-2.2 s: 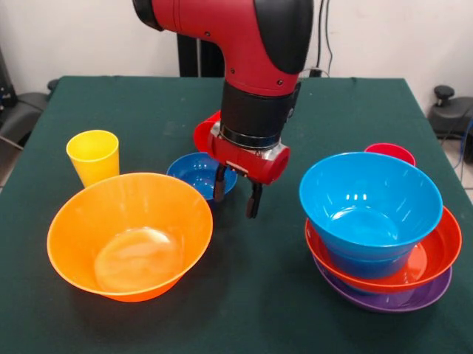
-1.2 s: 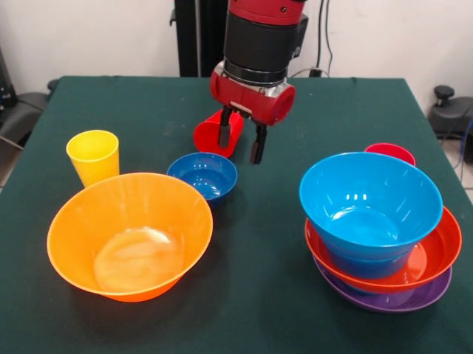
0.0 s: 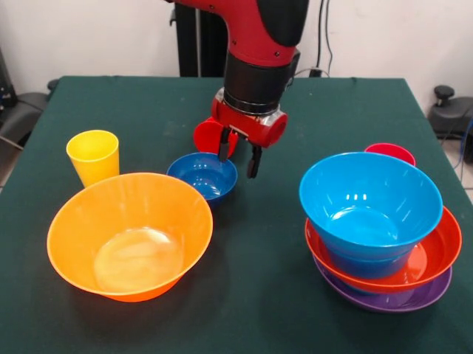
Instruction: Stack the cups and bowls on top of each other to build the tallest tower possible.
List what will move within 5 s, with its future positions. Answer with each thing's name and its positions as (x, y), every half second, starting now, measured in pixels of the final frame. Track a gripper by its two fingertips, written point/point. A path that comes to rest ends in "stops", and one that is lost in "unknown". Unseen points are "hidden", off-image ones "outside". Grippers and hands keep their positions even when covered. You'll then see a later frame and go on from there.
small dark blue bowl: (202, 181) (202, 181) (197, 179) (181, 174) (182, 170) (214, 148) (231, 107) (232, 73) (242, 48) (259, 38) (277, 57)
gripper: (246, 175)/(226, 163) (237, 181)/(217, 169) (228, 190)/(209, 178) (207, 189)/(204, 187) (204, 182)/(204, 182) (244, 150)/(244, 150) (261, 108)/(261, 108) (263, 70)/(263, 70) (280, 42)/(280, 42) (302, 36)/(302, 36) (320, 51)/(320, 51)

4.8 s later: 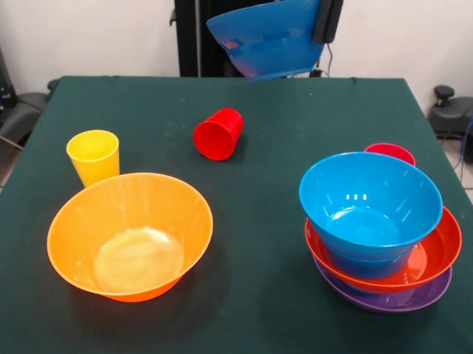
small dark blue bowl: (269, 38) (289, 84) (325, 143) (352, 182) (369, 178) (397, 175) (407, 177) (394, 188) (381, 195) (374, 184) (363, 200)
gripper: (314, 39)/(314, 39) (343, 94)/(343, 94) (383, 171)/(383, 171) (399, 196)/(399, 196) (414, 191)/(414, 191) (461, 184)/(461, 184) (467, 185)/(467, 185) (441, 203)/(441, 203) (414, 211)/(414, 211) (406, 197)/(406, 197) (441, 192)/(408, 168)

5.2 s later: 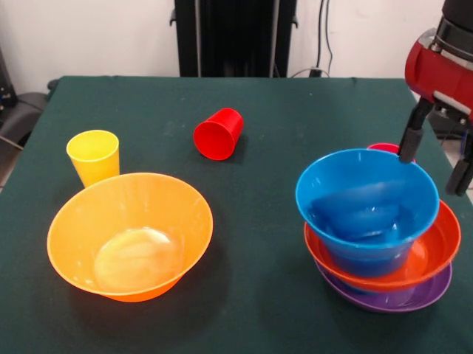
small dark blue bowl: (358, 213) (357, 217) (366, 218) (367, 218) (365, 218) stops
gripper: (448, 190)/(411, 165) (456, 187)/(418, 162) (456, 194)/(417, 169) (446, 211)/(407, 185) (413, 227)/(379, 202) (385, 236)/(356, 211) (379, 236)/(352, 211) (377, 236)/(351, 212) (380, 238)/(355, 214) (385, 245)/(359, 221) (389, 252)/(363, 229)

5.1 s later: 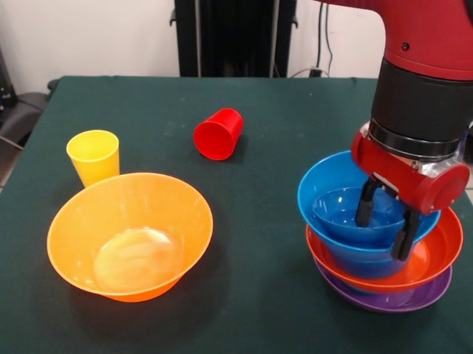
small dark blue bowl: (362, 218) (361, 215) (358, 213) (358, 213) (359, 215) (360, 215) (360, 215) (362, 217) (373, 222) (376, 222) (372, 224)
gripper: (391, 255)/(365, 232) (389, 255)/(363, 232) (382, 255)/(357, 232) (383, 255)/(358, 232) (386, 263)/(360, 240) (392, 272)/(365, 249) (405, 271)/(377, 248) (406, 270)/(377, 247) (417, 261)/(385, 238) (428, 262)/(394, 238) (423, 257)/(390, 233)

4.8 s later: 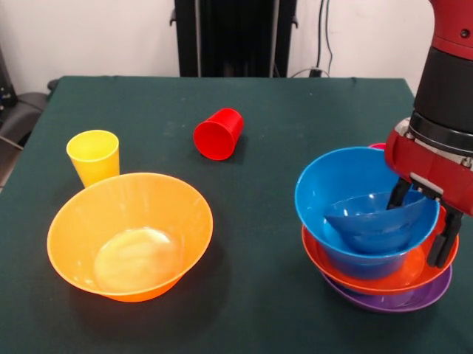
small dark blue bowl: (377, 222) (364, 228) (349, 223) stops
gripper: (427, 263)/(394, 238) (399, 211)/(371, 189) (390, 131)/(390, 131) (394, 110)/(394, 110) (389, 114)/(389, 114) (329, 148)/(329, 148) (192, 150)/(192, 150) (69, 158)/(67, 138) (74, 189)/(65, 168) (108, 222)/(93, 202) (120, 229)/(103, 209)

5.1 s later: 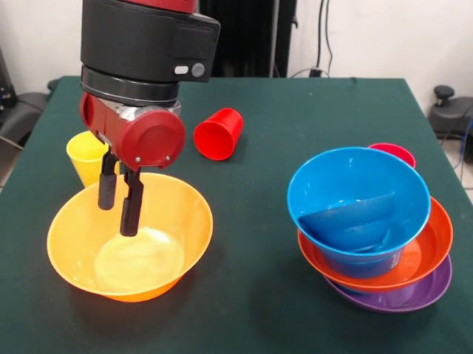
large orange bowl: (130, 237) (130, 237) (130, 237) (130, 237) (130, 237) (131, 236) (134, 236) (140, 240) (145, 243) stops
gripper: (122, 230)/(105, 210) (141, 235)/(123, 215) (195, 232)/(173, 213) (241, 211)/(218, 194) (240, 209)/(218, 192) (212, 229)/(192, 212) (185, 262)/(166, 245) (187, 273)/(168, 257) (188, 273)/(168, 256) (171, 266)/(149, 249) (164, 271)/(141, 253)

